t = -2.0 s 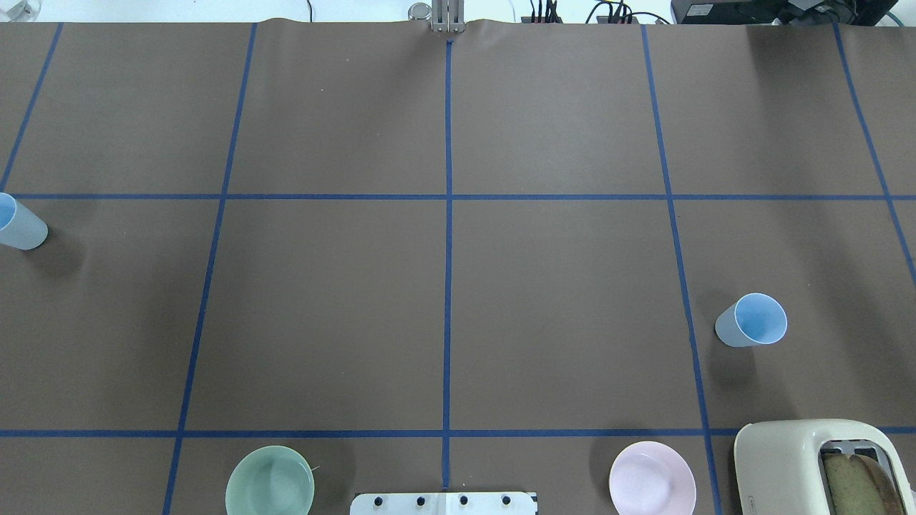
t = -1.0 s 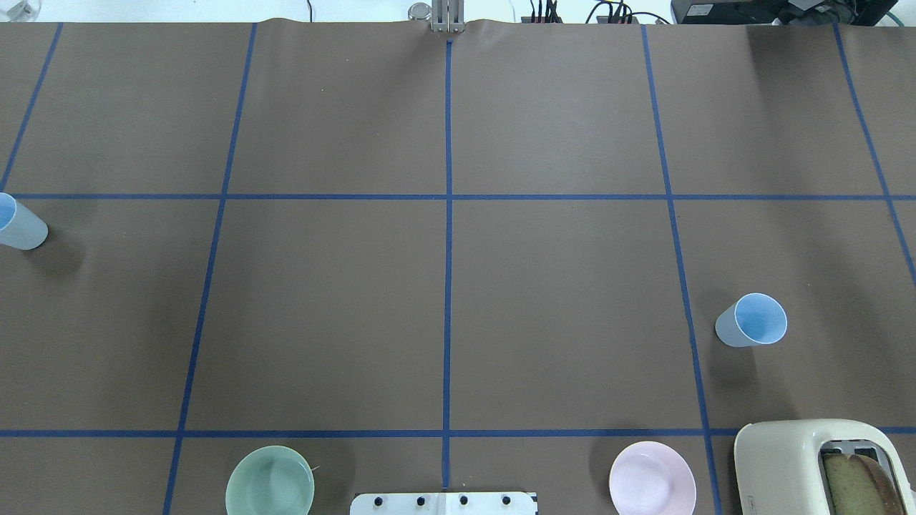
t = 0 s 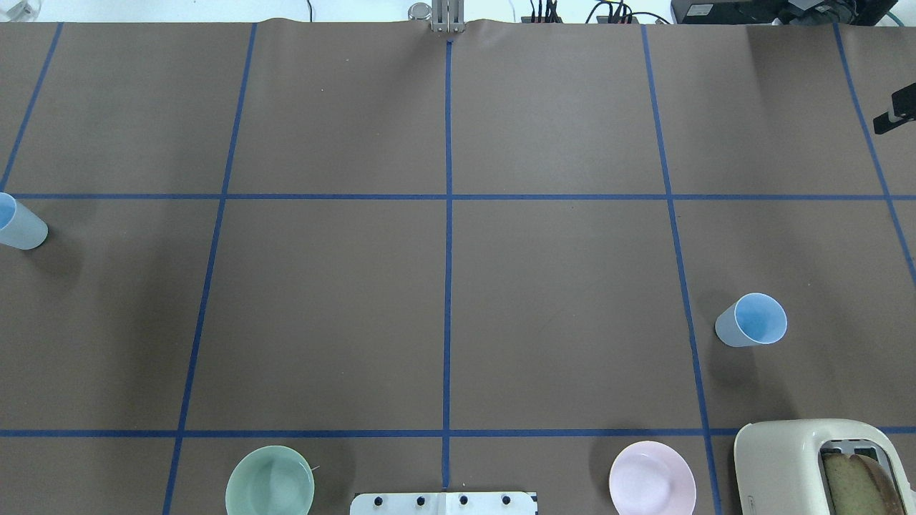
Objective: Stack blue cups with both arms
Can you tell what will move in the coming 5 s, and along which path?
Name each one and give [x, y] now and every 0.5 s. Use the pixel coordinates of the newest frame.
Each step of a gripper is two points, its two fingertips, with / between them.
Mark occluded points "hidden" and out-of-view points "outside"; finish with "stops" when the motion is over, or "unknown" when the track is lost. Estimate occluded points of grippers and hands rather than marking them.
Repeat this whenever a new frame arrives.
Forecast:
light blue cup: [13, 222] [13, 222] [13, 222] [13, 222] [13, 222] [13, 222] [13, 222] [13, 222] [13, 222] [10, 221] [31, 196]
robot's right gripper: [878, 130]/outside [859, 188]/outside [818, 209]/[875, 216] [813, 208]/[869, 215] [812, 208]/[868, 215] stops

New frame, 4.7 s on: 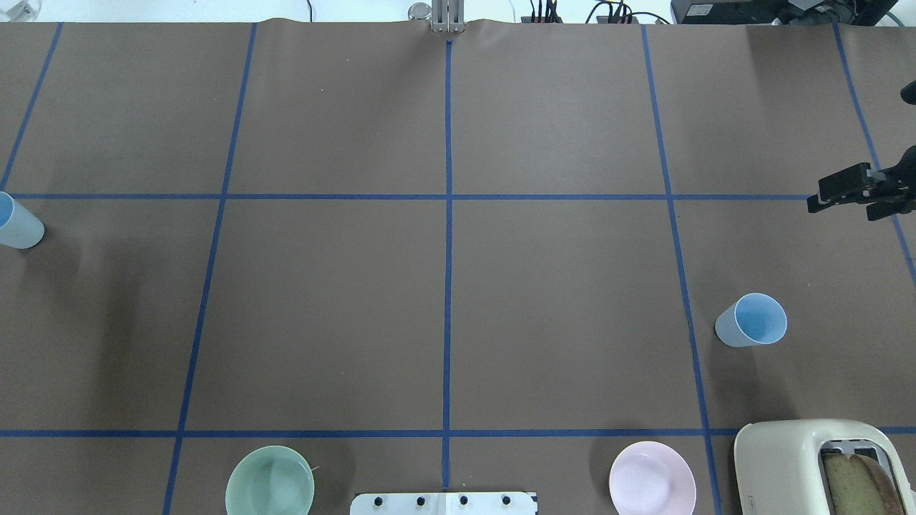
light blue cup: [9, 220] [45, 181] [112, 152] [197, 150] [248, 154] [276, 159] [323, 176] [356, 194] [365, 201] [366, 202] [371, 207]
robot's left gripper: outside [12, 185]/[14, 186] [89, 147]/[91, 147] [185, 151]/[187, 151] [226, 161]/[227, 160] [247, 162]/[249, 162] [304, 181]/[305, 181] [340, 206]/[342, 205] [343, 208]/[345, 207] stops
robot's right gripper: [811, 207]/[866, 213] [802, 209]/[857, 215] [789, 249]/[843, 248] [775, 275]/[830, 272] [767, 294]/[820, 290] [766, 304]/[819, 300] [764, 311]/[818, 306] [761, 317]/[813, 312] [766, 322]/[806, 318] [765, 321]/[799, 318] [768, 312]/[774, 311]

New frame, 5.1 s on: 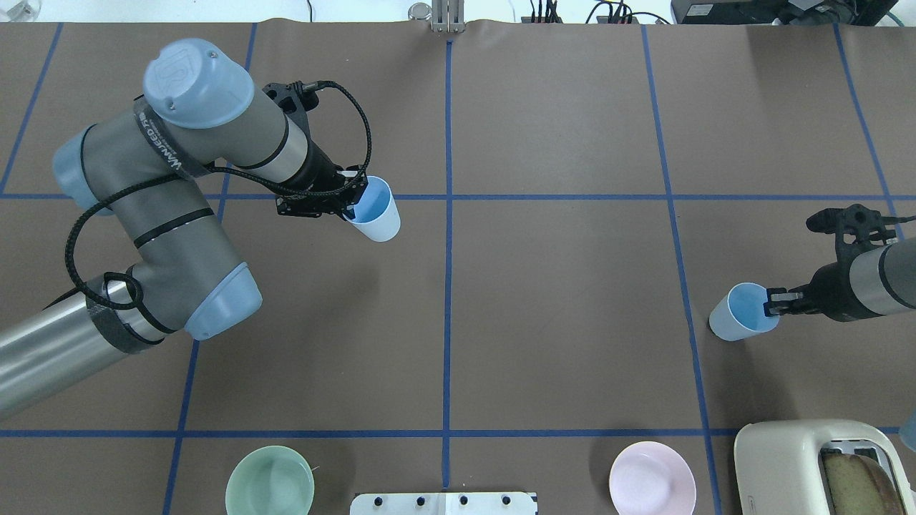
light blue cup: [372, 209] [402, 229] [428, 241] [436, 249] [439, 256] [442, 262] stops
light blue cup: [744, 312] [716, 283] [690, 245] [674, 222] [670, 216] [671, 215] [673, 212] [674, 210] [664, 197] [624, 181] [563, 182]
robot's left gripper: [349, 214]/[351, 214] [376, 234]/[378, 234] [409, 248]/[410, 248] [416, 252]/[418, 252] [419, 261]/[421, 260] [421, 266]/[423, 266] [422, 269]/[423, 269] [413, 272]/[432, 268] [392, 266]/[448, 256] [309, 204]/[365, 197] [160, 130]/[216, 132]
robot's right gripper: [767, 310]/[769, 310] [740, 291]/[741, 291] [712, 243]/[714, 243] [696, 219]/[697, 219] [695, 214]/[697, 214] [695, 213]/[697, 214] [697, 212]/[698, 212] [698, 209]/[700, 210] [691, 198]/[692, 199] [654, 178]/[655, 178] [592, 182]/[593, 183]

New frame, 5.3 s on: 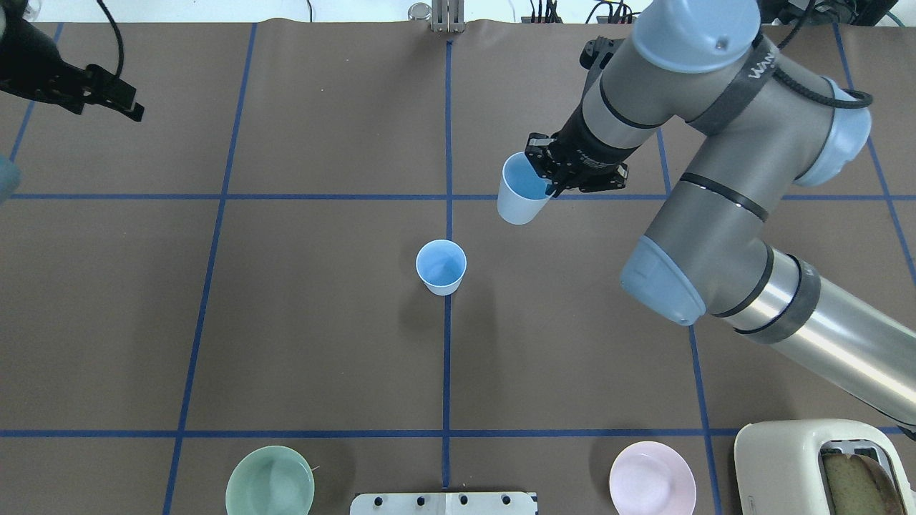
light blue cup: [527, 187] [473, 196] [445, 208] [444, 224] [445, 236] [441, 243] [440, 249] [439, 252] [439, 253] [440, 257] [441, 262]
robot's left gripper: [87, 108]/[143, 116] outside/[42, 94] outside outside stops
robot's right gripper: [554, 189]/[556, 190] [494, 201]/[496, 202] [470, 212]/[472, 213] [468, 227]/[470, 227] [470, 238]/[472, 239] [465, 247]/[467, 248] [463, 252]/[465, 252] [463, 253]/[464, 253] [464, 254]/[465, 254] [464, 253]/[466, 254] [447, 241]/[486, 254]

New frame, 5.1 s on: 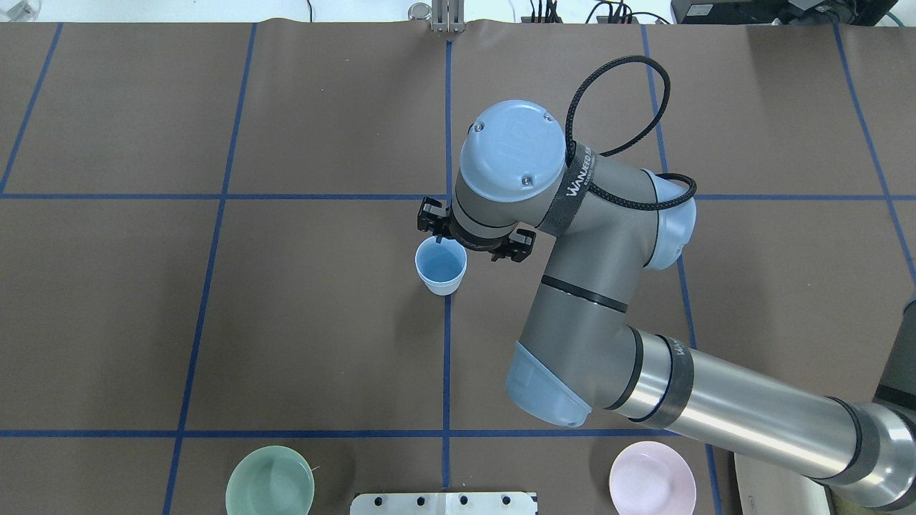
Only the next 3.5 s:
robot's right gripper: [444, 238]/[492, 253] [499, 168]/[559, 178] [641, 88]/[703, 88] [795, 82]/[856, 78] [895, 140]/outside [909, 156]/outside stops

